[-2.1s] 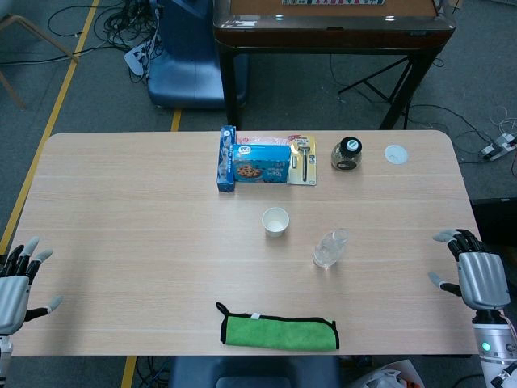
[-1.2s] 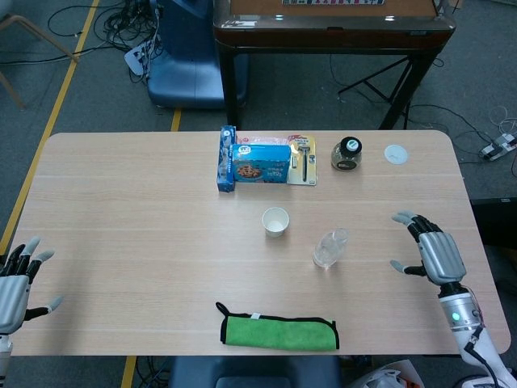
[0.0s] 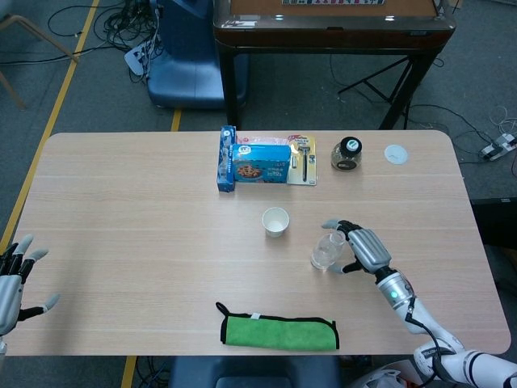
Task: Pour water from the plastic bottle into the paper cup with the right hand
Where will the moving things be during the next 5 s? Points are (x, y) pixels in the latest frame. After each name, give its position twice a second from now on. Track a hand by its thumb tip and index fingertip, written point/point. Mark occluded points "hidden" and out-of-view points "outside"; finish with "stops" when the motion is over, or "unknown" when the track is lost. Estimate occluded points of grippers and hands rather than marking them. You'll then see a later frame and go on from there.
clear plastic bottle: (327, 251) (323, 253) (321, 254) (321, 250) (323, 234) (323, 215) (324, 202) (326, 198) stops
right robot hand: (330, 268)/(322, 226) (324, 270)/(315, 229) (317, 269)/(312, 233) (315, 264)/(313, 235) (316, 248)/(315, 218) (320, 228)/(316, 199) (327, 215)/(321, 188) (331, 210)/(322, 185) (331, 209)/(318, 186) (330, 209)/(314, 188) (331, 207)/(313, 188)

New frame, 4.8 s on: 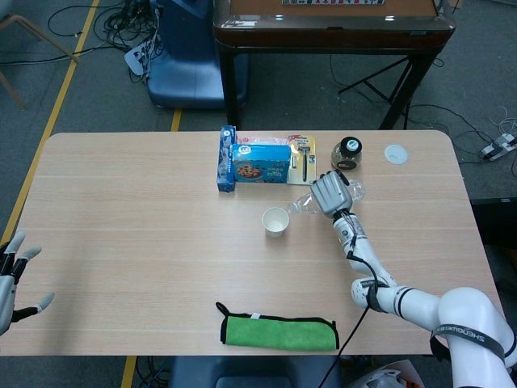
clear plastic bottle: (330, 198) (330, 194) (328, 192) (325, 192) (324, 192) (323, 196) (323, 200) (323, 206) (324, 212) (324, 218) (326, 221)
right robot hand: (331, 208)/(314, 188) (330, 205)/(312, 187) (328, 203)/(309, 186) (325, 204)/(307, 187) (325, 204)/(306, 188) (325, 207)/(307, 188) (327, 212)/(314, 188) (325, 220)/(318, 191) (321, 227)/(318, 196) (318, 233)/(319, 202) (320, 238)/(322, 206)

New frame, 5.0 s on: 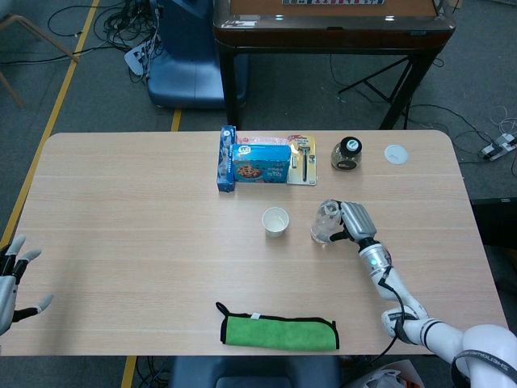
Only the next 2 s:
left robot hand: (53, 296)/(40, 251) (53, 296)/(42, 251) (55, 297)/(44, 252) (59, 299)/(50, 254) (66, 302)/(60, 255)
right robot hand: (320, 238)/(322, 206) (325, 240)/(323, 205) (335, 239)/(334, 198) (366, 247)/(364, 204) (404, 274)/(405, 226)

